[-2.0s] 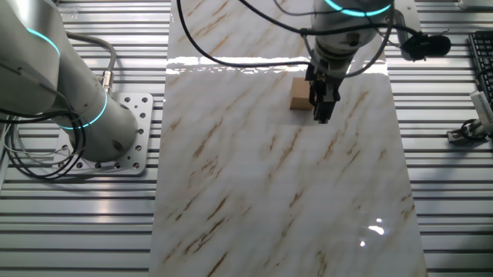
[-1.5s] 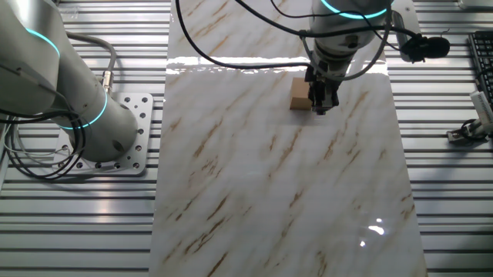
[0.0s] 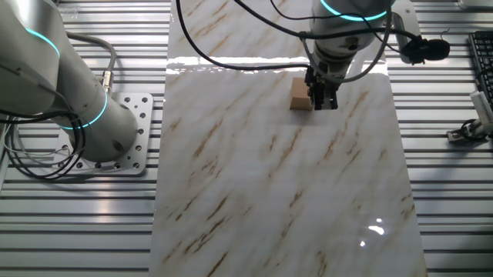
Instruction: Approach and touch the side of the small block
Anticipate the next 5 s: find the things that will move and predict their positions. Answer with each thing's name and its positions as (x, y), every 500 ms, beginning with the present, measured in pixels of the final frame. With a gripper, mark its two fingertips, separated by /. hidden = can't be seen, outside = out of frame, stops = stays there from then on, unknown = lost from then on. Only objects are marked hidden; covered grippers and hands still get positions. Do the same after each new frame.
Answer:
gripper: (315, 102)/(315, 102) (315, 102)/(315, 102) (315, 105)/(315, 105) (315, 110)/(315, 110) (315, 112)/(315, 112) (314, 115)/(314, 115) stops

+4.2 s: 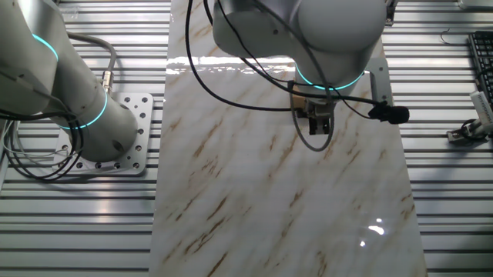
gripper: (315, 119)/(315, 119) (316, 117)/(316, 117) (315, 118)/(315, 118) (315, 113)/(315, 113) stops

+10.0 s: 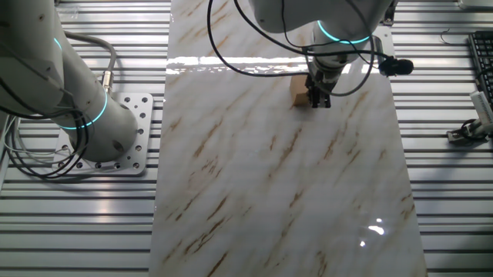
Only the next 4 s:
gripper: (312, 102)/(312, 102) (311, 113)/(311, 113) (309, 120)/(309, 120) (315, 113)/(315, 113) (319, 109)/(319, 109) stops

